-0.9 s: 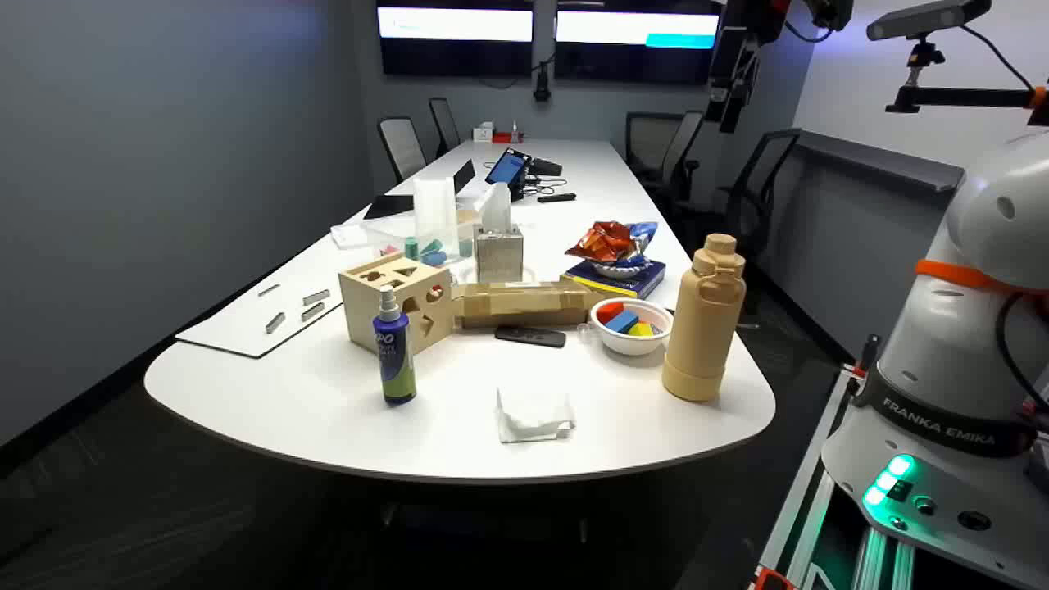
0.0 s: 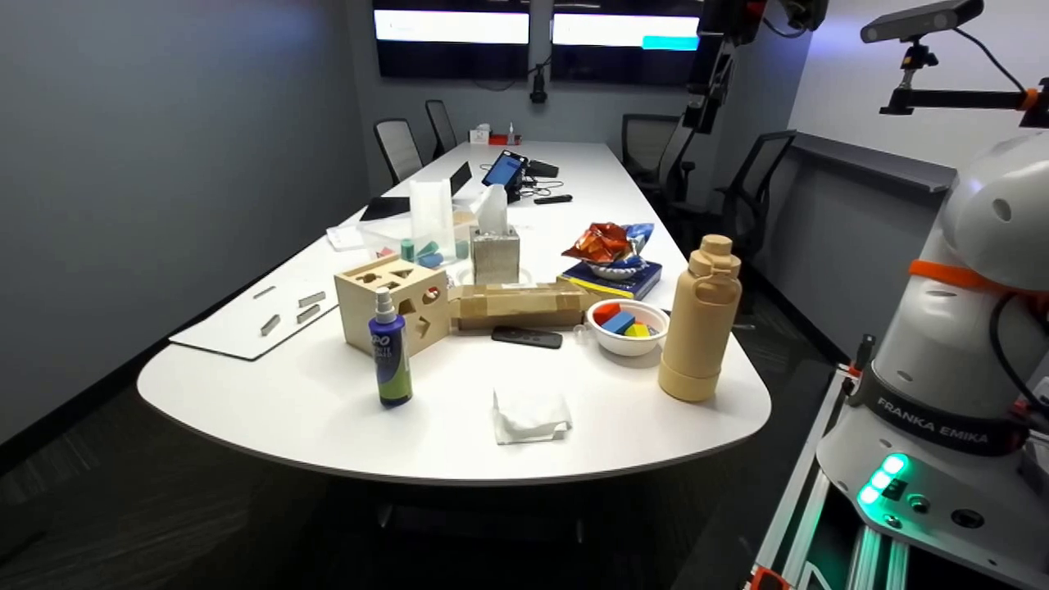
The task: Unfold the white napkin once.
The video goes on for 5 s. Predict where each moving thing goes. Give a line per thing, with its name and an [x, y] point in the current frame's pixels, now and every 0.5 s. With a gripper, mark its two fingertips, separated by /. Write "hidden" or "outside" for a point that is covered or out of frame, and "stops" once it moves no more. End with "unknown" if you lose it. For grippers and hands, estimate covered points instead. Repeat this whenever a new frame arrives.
gripper: [707, 132]/[695, 128] [639, 185]/[632, 200] [587, 262]/[578, 296] [572, 304]/[561, 344] [560, 332]/[550, 376] [550, 365]/[542, 413] [535, 387]/[527, 437] [537, 387]/[527, 436] [540, 375]/[530, 425] [538, 374]/[528, 423] [532, 381]/[522, 433]

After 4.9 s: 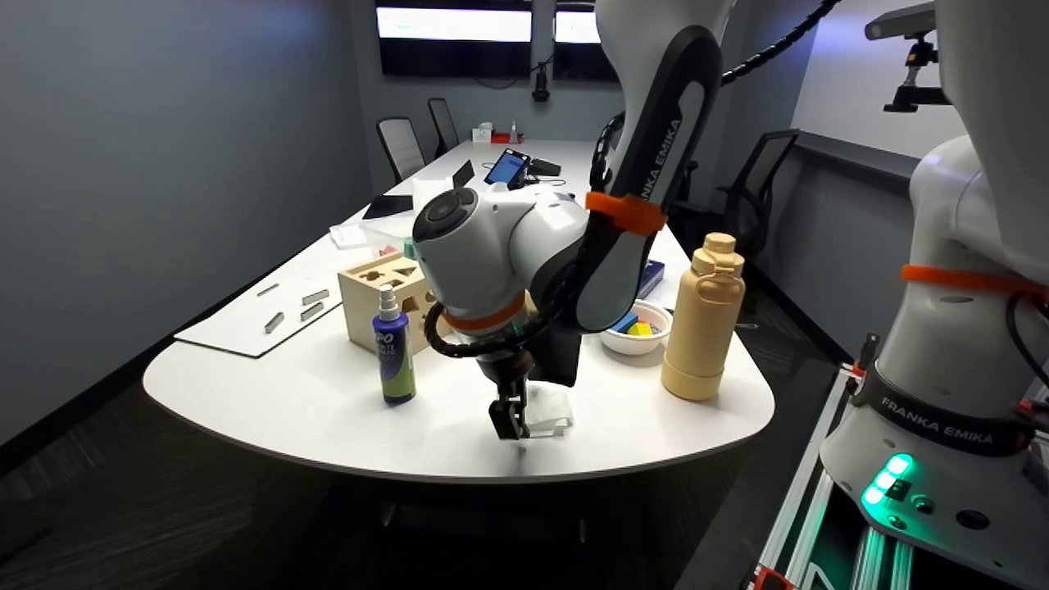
white napkin: [534, 415] [534, 414] [534, 413] [534, 410] [531, 402] [529, 394] [527, 389] [526, 383] [526, 374] [528, 367] [529, 365]
gripper: [533, 380]/[523, 432] [537, 380]/[527, 433] [544, 376]/[535, 429] [544, 367]/[536, 420] [538, 357]/[530, 409] [537, 347]/[527, 398] [537, 335]/[526, 385] [537, 327]/[524, 376] [534, 306]/[521, 354] [537, 284]/[524, 329] [553, 277]/[535, 317]

